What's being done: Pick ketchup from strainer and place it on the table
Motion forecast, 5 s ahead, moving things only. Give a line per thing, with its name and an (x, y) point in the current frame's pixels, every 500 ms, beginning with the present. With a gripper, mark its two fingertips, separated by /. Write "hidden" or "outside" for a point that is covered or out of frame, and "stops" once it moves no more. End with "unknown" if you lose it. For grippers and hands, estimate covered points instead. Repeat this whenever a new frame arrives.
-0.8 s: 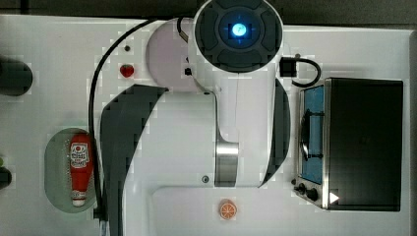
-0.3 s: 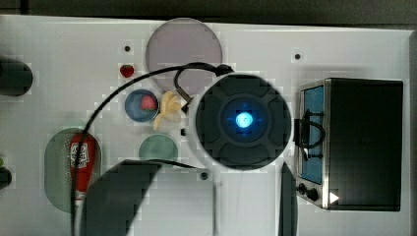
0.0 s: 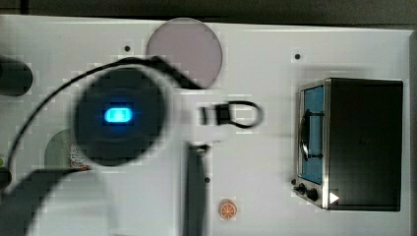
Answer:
red ketchup bottle: (81, 168) (81, 168) (81, 168) (81, 168) (81, 168) (81, 168) (75, 170) (80, 160) (122, 139) (164, 118) hidden
gripper: (190, 141)/(152, 114) (87, 151)/(47, 143) (54, 158)/(16, 159) (81, 149)/(49, 150) (95, 149)/(67, 148) (90, 150)/(68, 148) (82, 160)/(60, 157) (51, 148)/(25, 144) (92, 130)/(68, 126) (191, 97)/(169, 89) (253, 108)/(234, 97)

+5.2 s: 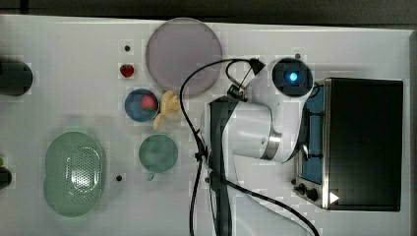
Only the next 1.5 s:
gripper: (253, 116)/(236, 105) (226, 138)/(208, 128) (230, 135)/(205, 122) (249, 110)/(220, 90)

